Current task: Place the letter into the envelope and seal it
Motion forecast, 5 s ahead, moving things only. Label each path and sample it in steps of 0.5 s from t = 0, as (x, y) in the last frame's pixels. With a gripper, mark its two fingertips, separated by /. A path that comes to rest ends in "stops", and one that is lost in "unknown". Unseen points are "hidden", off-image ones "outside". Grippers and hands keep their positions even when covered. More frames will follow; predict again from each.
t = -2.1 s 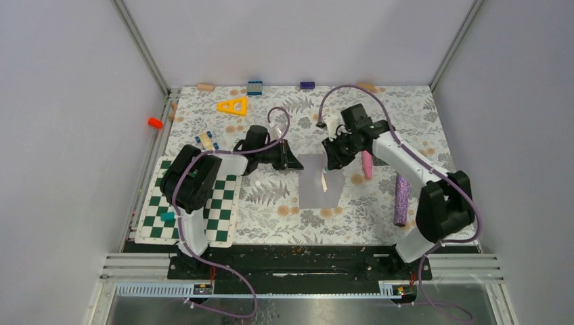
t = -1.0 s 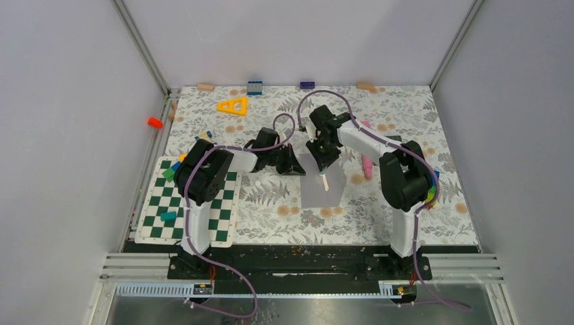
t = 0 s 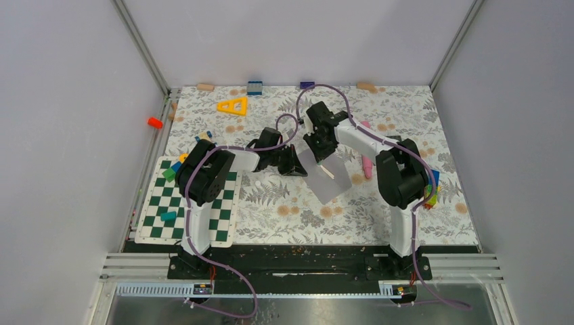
grey-lavender envelope: (324, 174) (324, 175) (324, 176) (325, 177) (325, 176) (324, 177) (323, 183) (322, 186) stops
green and white glue stick: (317, 159) (319, 163) (321, 167) (322, 170) (319, 164) (319, 163) (322, 170) (323, 174) (323, 174) (324, 176) (322, 181)
robot's left gripper: (307, 174)/(307, 174) (307, 174)/(307, 174) (307, 174)/(307, 174) (307, 174)/(307, 174) (308, 174)/(308, 174) (308, 175)/(308, 175) (308, 175)/(309, 175) (309, 175)/(310, 175) (314, 185)/(315, 185) stops
robot's right gripper: (318, 161)/(322, 159) (316, 160)/(319, 158) (320, 167)/(323, 165) (321, 170)/(325, 168) (317, 161)/(320, 159) (320, 164)/(324, 162) (322, 171)/(325, 169) (322, 175)/(326, 172) (323, 174)/(326, 172) (324, 178)/(327, 175) (320, 183)/(324, 181)

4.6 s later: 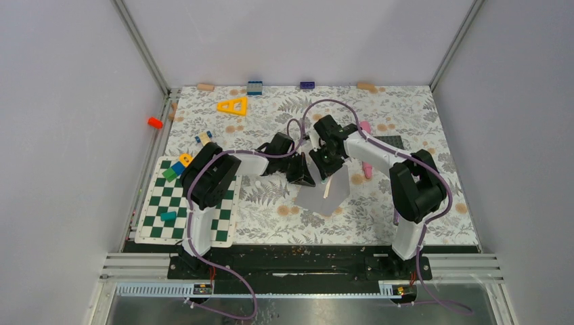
green and white glue stick: (324, 177) (321, 183) (318, 190) (316, 192) (320, 185) (320, 181) (319, 180) (319, 178) stops
robot's right gripper: (323, 178)/(327, 176) (321, 186)/(324, 183) (317, 196)/(320, 193) (317, 195)/(320, 191) (322, 186)/(324, 182) (323, 180)/(326, 177) (319, 183)/(322, 180) (324, 178)/(326, 174) (319, 182)/(322, 178) (322, 176)/(325, 173) (321, 176)/(323, 173)

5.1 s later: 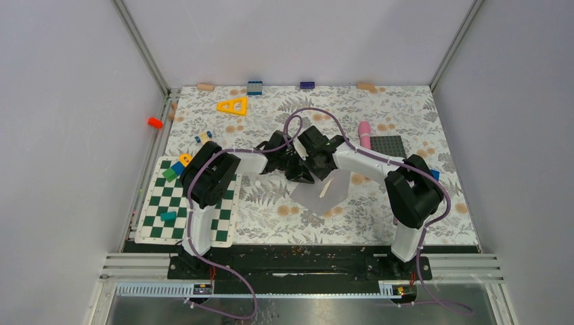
green and white glue stick: (318, 175) (319, 176) (319, 176) (319, 174) (320, 174) (323, 171) (326, 167) (327, 164) (314, 168) (322, 165) (325, 164)
robot's left gripper: (314, 182)/(314, 182) (314, 182)/(314, 182) (314, 182)/(314, 182) (313, 182)/(314, 182) (313, 182)/(313, 182) (314, 182)/(314, 182) (318, 183)/(318, 183) (305, 165)/(317, 162) (314, 147)/(315, 148) (323, 162)/(321, 164) (326, 170)/(325, 172)
robot's right gripper: (321, 176)/(324, 173) (326, 173)/(329, 169) (325, 178)/(327, 174) (328, 172)/(331, 168) (325, 176)/(328, 172) (322, 178)/(324, 174) (327, 163)/(330, 160) (330, 162)/(332, 159) (317, 165)/(318, 164) (324, 162)/(325, 162) (325, 162)/(326, 162)

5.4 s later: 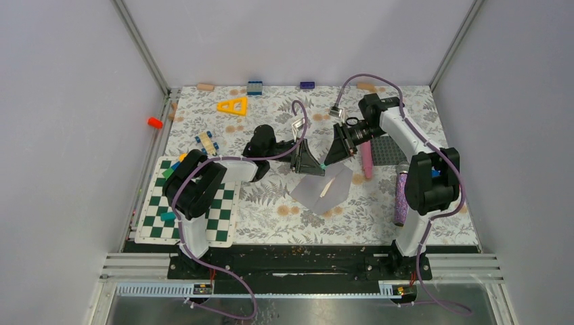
green and white glue stick: (324, 165) (324, 167) (325, 168) (303, 167) (260, 163) hidden hidden hidden (257, 184) stops
robot's left gripper: (325, 172)/(325, 173) (325, 173)/(325, 174) (325, 173)/(325, 174) (312, 160)/(313, 161) (256, 166)/(259, 168) (240, 178)/(244, 179) (240, 180)/(249, 184) (235, 169)/(255, 178) (280, 147)/(297, 159) (295, 176)/(312, 182) (296, 180)/(313, 185)
robot's right gripper: (325, 164)/(326, 164) (324, 166)/(325, 166) (324, 168)/(325, 169) (332, 161)/(344, 153) (338, 150)/(354, 140) (337, 150)/(354, 141) (337, 150)/(354, 141) (340, 151)/(358, 141) (349, 176)/(366, 166) (345, 185)/(362, 188) (339, 188)/(354, 196)

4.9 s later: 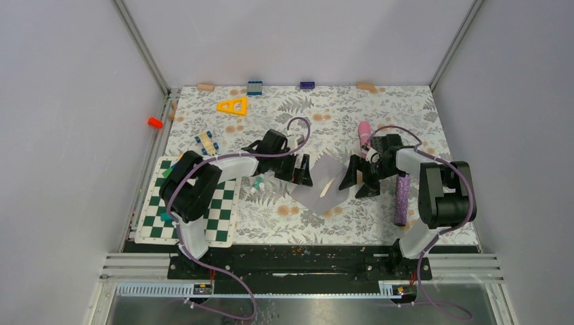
grey-lavender envelope: (322, 185) (321, 184) (322, 183) (324, 181) (326, 180) (326, 180) (326, 178) (326, 178) (328, 178) stops
robot's left gripper: (295, 180)/(312, 185) (300, 181)/(316, 185) (303, 183)/(319, 187) (305, 187)/(320, 190) (305, 187)/(320, 189) (306, 187)/(321, 189) (307, 188)/(322, 190) (306, 180)/(318, 179) (310, 182)/(323, 181) (316, 181)/(329, 183) (316, 181)/(329, 184)
robot's right gripper: (340, 188)/(355, 196) (333, 186)/(345, 196) (333, 172)/(346, 182) (337, 165)/(350, 174) (339, 177)/(353, 185) (337, 181)/(349, 192) (336, 175)/(347, 185) (336, 175)/(347, 184) (336, 175)/(347, 184) (335, 169)/(346, 179) (335, 158)/(344, 167)

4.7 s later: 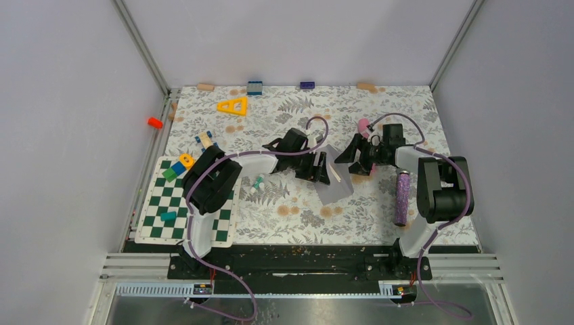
robot's right gripper: (335, 161)/(345, 170) (334, 156)/(342, 164) (327, 160)/(333, 166) (323, 166)/(328, 171) (325, 171)/(325, 171) (322, 171)/(322, 171) (313, 168)/(313, 168) (334, 141)/(334, 141) (347, 171)/(347, 171) (333, 179)/(333, 179) (332, 180)/(332, 180)

